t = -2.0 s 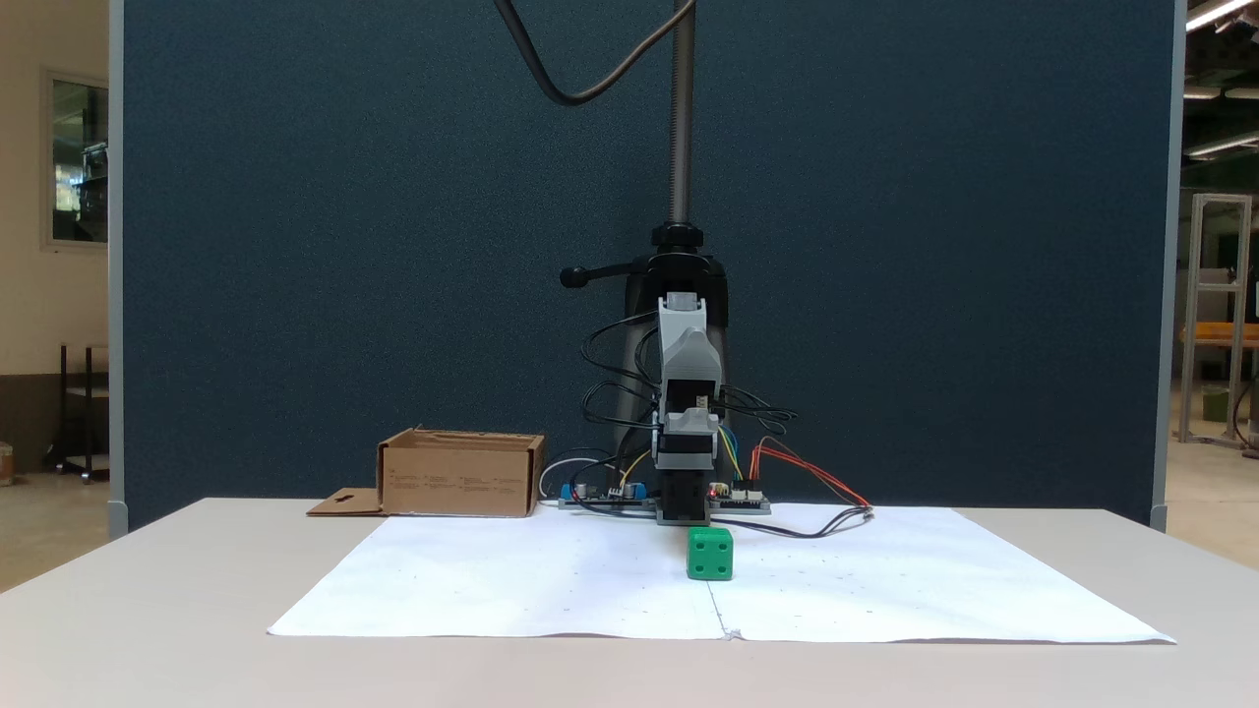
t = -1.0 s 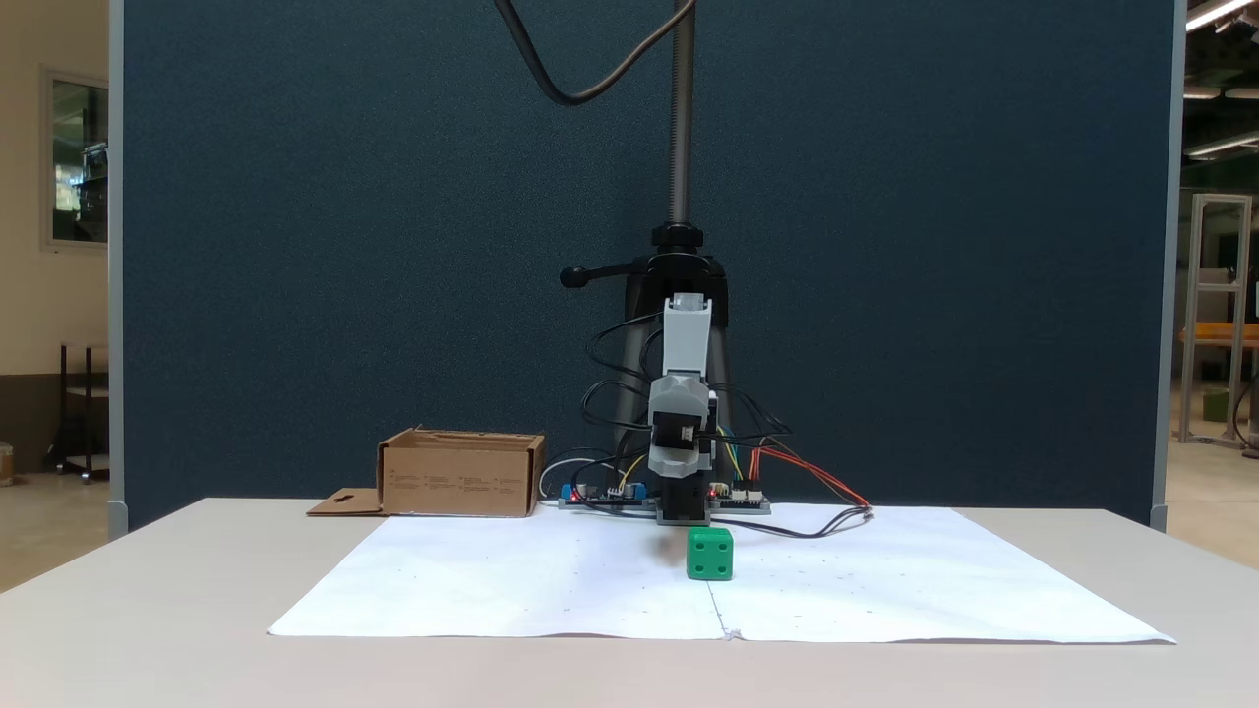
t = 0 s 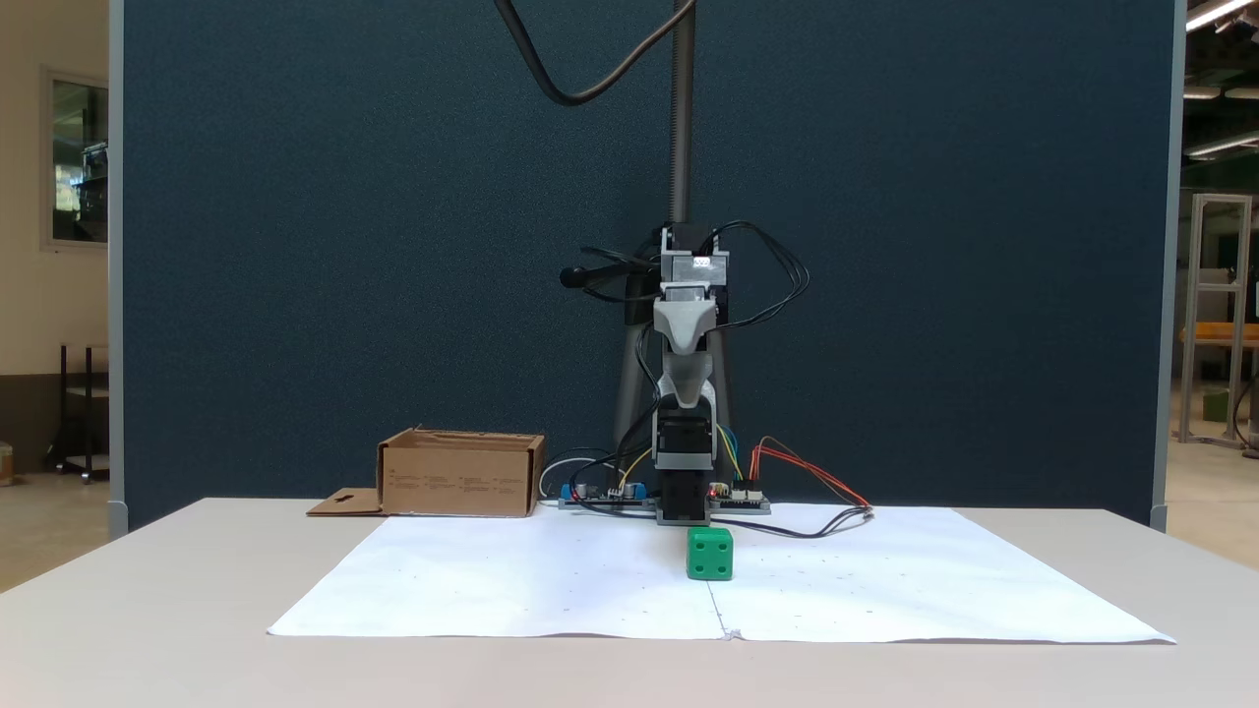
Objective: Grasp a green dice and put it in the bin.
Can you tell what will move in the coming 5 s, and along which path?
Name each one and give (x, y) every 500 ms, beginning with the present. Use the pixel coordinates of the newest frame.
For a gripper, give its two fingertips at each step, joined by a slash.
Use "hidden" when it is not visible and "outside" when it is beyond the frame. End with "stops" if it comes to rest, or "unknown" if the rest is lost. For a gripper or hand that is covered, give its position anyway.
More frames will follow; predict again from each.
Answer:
gray robot gripper: (685, 348)/(687, 403) (694, 387)/(698, 413) (696, 421)/(699, 444) (697, 453)/(701, 472) (697, 476)/(701, 493) (698, 499)/(702, 513) (698, 523)/(702, 535) (697, 549)/(702, 555) (699, 563)/(704, 562) (702, 574)/(706, 567) (702, 574)/(706, 563)

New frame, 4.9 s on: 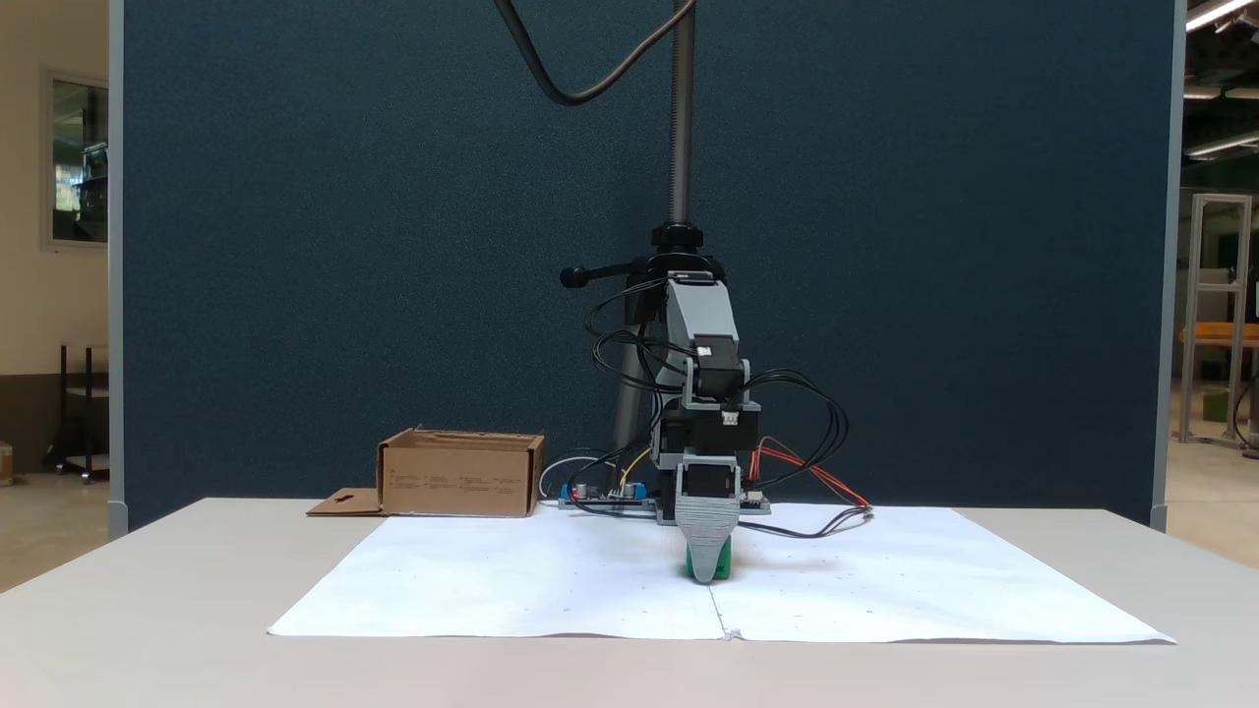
green dice: (708, 553) (700, 513) (691, 474) (683, 435) (594, 411) (506, 387) (470, 398) (470, 421) hidden hidden hidden
gray robot gripper: (704, 582)/(708, 570) (694, 540)/(699, 532) (685, 498)/(690, 494) (675, 456)/(681, 456) (576, 428)/(600, 432) (478, 401)/(520, 409) (441, 409)/(491, 415) (434, 430)/(491, 433) (415, 422)/(481, 431) (422, 338)/(480, 379) (497, 300)/(538, 361)

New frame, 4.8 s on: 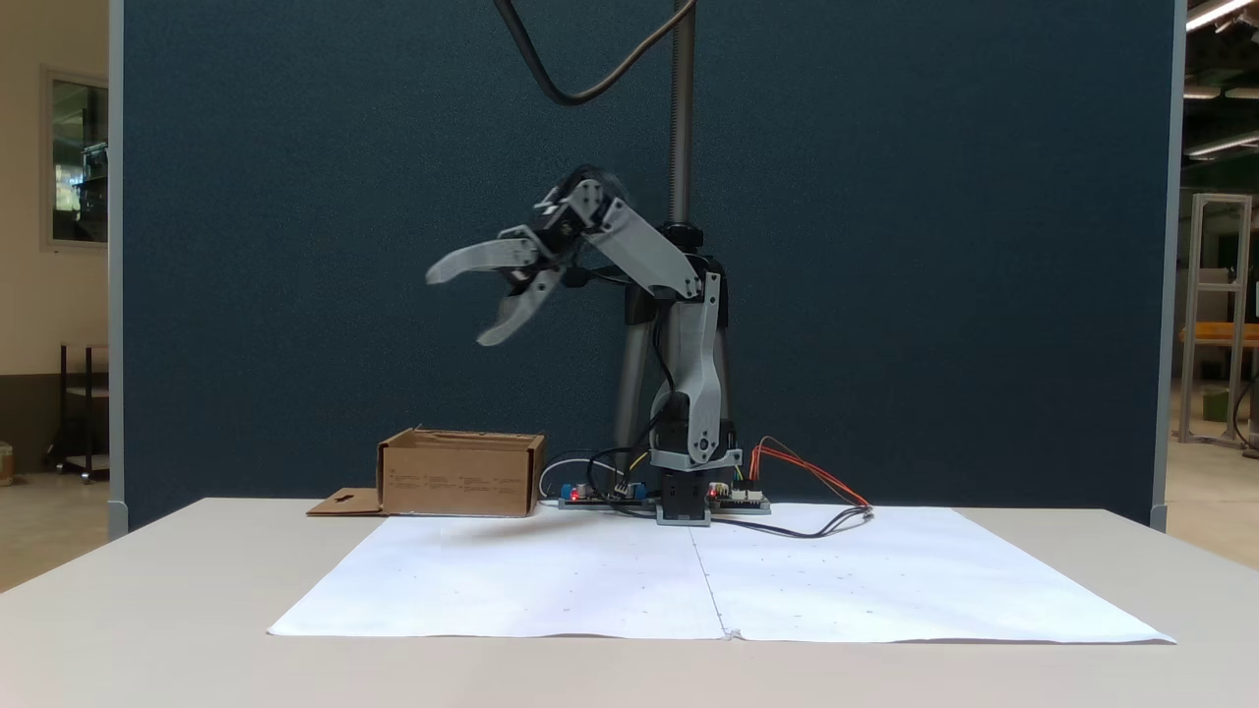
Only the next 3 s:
gray robot gripper: (429, 277)/(482, 342) (600, 334)/(621, 390) (671, 381)/(678, 443) (673, 422)/(678, 497) (676, 422)/(679, 484) (681, 395)/(682, 428) (685, 374)/(685, 384)

